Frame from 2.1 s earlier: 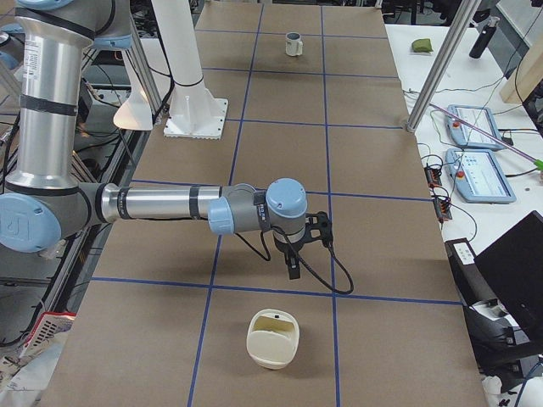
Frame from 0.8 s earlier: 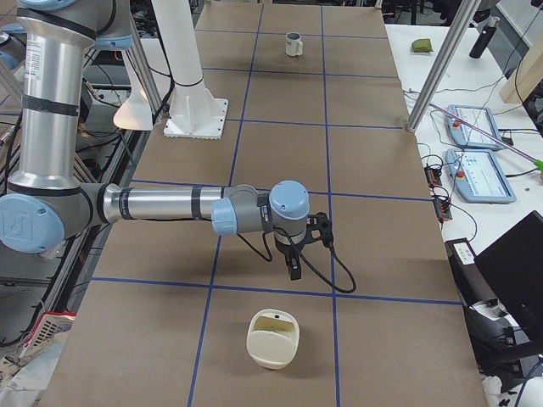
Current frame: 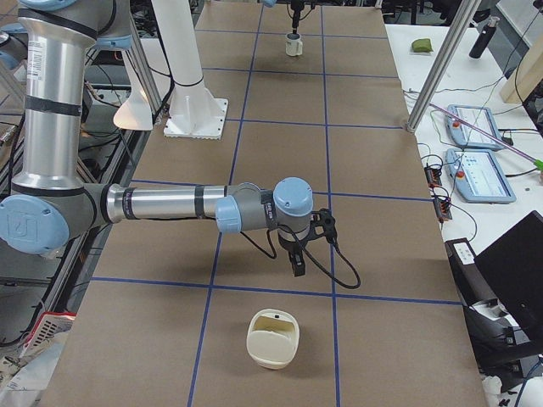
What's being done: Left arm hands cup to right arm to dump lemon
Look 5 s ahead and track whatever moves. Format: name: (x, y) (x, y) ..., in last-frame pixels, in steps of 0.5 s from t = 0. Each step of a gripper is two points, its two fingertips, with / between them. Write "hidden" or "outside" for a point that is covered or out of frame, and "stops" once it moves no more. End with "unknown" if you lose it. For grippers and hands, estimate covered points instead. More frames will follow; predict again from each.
white mug: (294, 44) (294, 44) (298, 52) (304, 61) (308, 74) (312, 92) (317, 96) (324, 97) stops
robot's left gripper: (298, 27)/(295, 34) (297, 36)/(296, 42) (299, 41)/(299, 41) (307, 45)/(307, 45) (303, 69)/(304, 70) (307, 88)/(308, 88) (315, 98)/(315, 98) (321, 95)/(321, 95) (325, 90)/(325, 91) (324, 88)/(324, 88) (321, 84)/(322, 85)
robot's right gripper: (290, 243)/(297, 271) (290, 243)/(297, 270) (290, 241)/(298, 269) (286, 231)/(295, 258) (292, 201)/(303, 227) (310, 165)/(324, 188) (320, 124)/(333, 144) (311, 103)/(322, 120) (304, 98)/(315, 113) (299, 92)/(308, 106) (298, 90)/(306, 105)

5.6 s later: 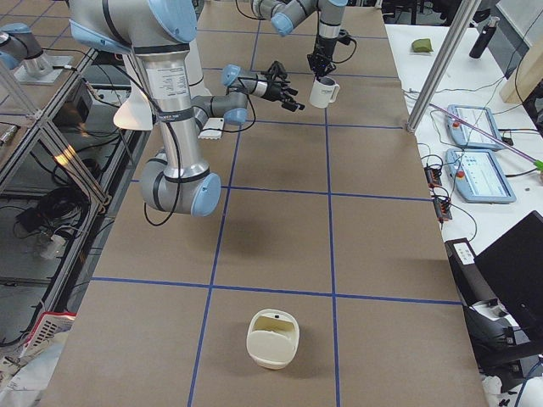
white mug: (323, 92) (319, 94) (315, 96) (312, 97) (309, 98) (307, 98) (307, 110) (308, 124) (309, 139) (309, 177) (310, 223)
robot's left gripper: (317, 84)/(317, 85) (313, 86)/(314, 86) (309, 86)/(310, 87) (304, 89)/(304, 90) (299, 90)/(300, 91) (298, 90)/(299, 91) (295, 87)/(301, 92) (299, 64)/(314, 73) (306, 58)/(322, 66) stops
robot's right gripper: (297, 95)/(304, 108) (299, 95)/(305, 108) (300, 96)/(306, 108) (301, 96)/(306, 108) (301, 97)/(307, 109) (302, 98)/(307, 109) (302, 99)/(307, 110) (302, 102)/(307, 115) (305, 134)/(309, 149) (310, 170)/(313, 189) (313, 211)/(313, 236)

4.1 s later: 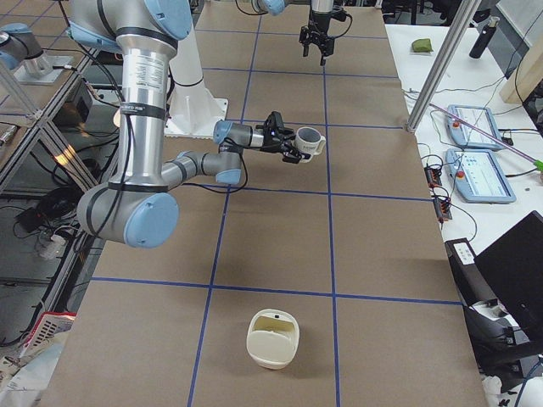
white mug: (309, 142) (310, 189) (310, 234) (300, 253) (289, 272) (282, 286) (281, 292) (280, 297) (279, 300) (283, 294) (304, 269)
robot's right gripper: (306, 144)/(311, 160) (312, 180)/(315, 200) (308, 223)/(307, 249) (290, 249)/(284, 277) (285, 265)/(275, 284) (294, 280)/(282, 288) (293, 290)/(281, 288) (290, 298)/(279, 287) (288, 304)/(279, 287) (288, 302)/(279, 282) (307, 269)/(295, 256)

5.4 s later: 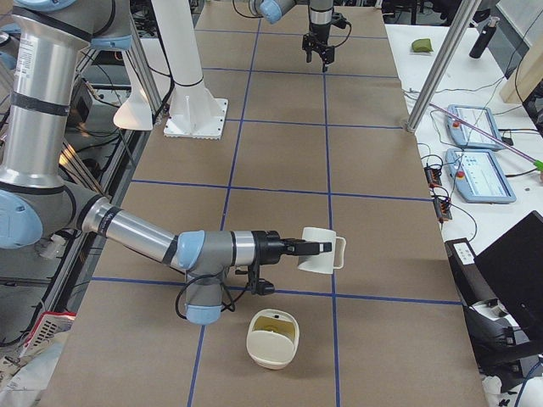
white mug: (320, 250) (332, 223) (344, 195) (356, 168) (336, 127) (327, 114) (319, 105) (318, 102) stops
robot's left gripper: (310, 64)/(325, 72) (310, 64)/(325, 73) (310, 64)/(324, 73) (312, 63)/(324, 72) (314, 64)/(326, 74) (313, 66)/(324, 76) (309, 72)/(319, 82) (309, 78)/(318, 86) (311, 81)/(318, 89) (312, 84)/(317, 90) (313, 87)/(315, 89)
robot's right gripper: (330, 248)/(315, 245) (360, 214)/(343, 229) (367, 185)/(358, 209) (352, 163)/(354, 185) (334, 125)/(336, 141) (317, 108)/(319, 120) (319, 103)/(320, 114) (318, 101)/(319, 112) stops

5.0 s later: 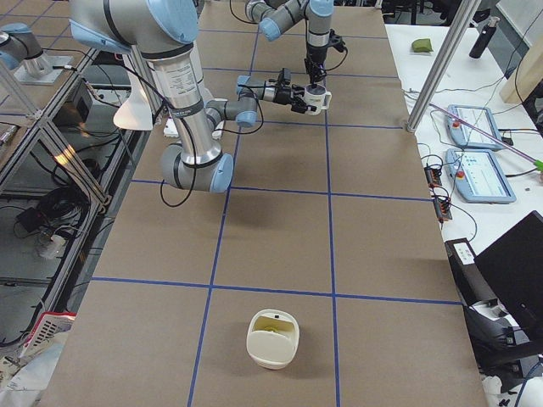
white mug: (316, 99) (319, 97) (320, 94) (317, 80) (312, 66) (302, 56) (299, 51) (296, 45) stops
robot's left gripper: (313, 87)/(315, 89) (313, 87)/(314, 88) (318, 82)/(318, 83) (323, 64)/(324, 65) (309, 53)/(309, 54) (302, 44)/(302, 44) (299, 35)/(298, 35) (297, 34)/(297, 34) (298, 34)/(298, 35) (304, 16)/(302, 23) outside/(303, 5)
robot's right gripper: (316, 98)/(317, 110) (315, 99)/(316, 111) (313, 107)/(315, 119) (308, 113)/(310, 124) (315, 122)/(320, 134) (325, 143)/(333, 157) (328, 170)/(339, 188) (323, 180)/(334, 200) (323, 180)/(334, 200) (319, 195)/(329, 217) (302, 225)/(308, 251)

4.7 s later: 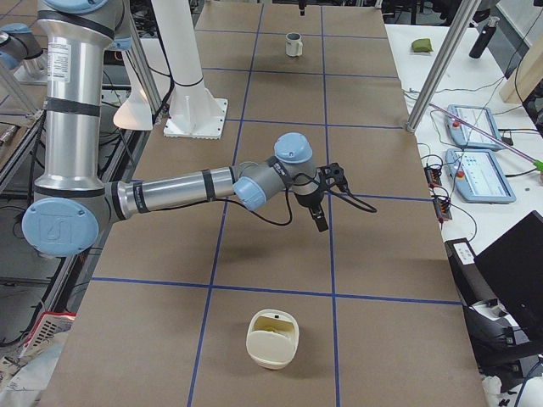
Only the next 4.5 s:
robot's left gripper: (306, 8)/(304, 16) outside/(303, 2) outside/(301, 1) outside/(301, 2) outside/(301, 2) outside/(299, 2) outside/(299, 2) outside/(299, 1) outside outside/(302, 0)
robot's right gripper: (314, 208)/(324, 230) (297, 231)/(300, 258) (286, 239)/(284, 268) (282, 239)/(279, 268) (280, 240)/(277, 269) (283, 238)/(280, 267) (285, 237)/(282, 265) (285, 239)/(283, 268) stops

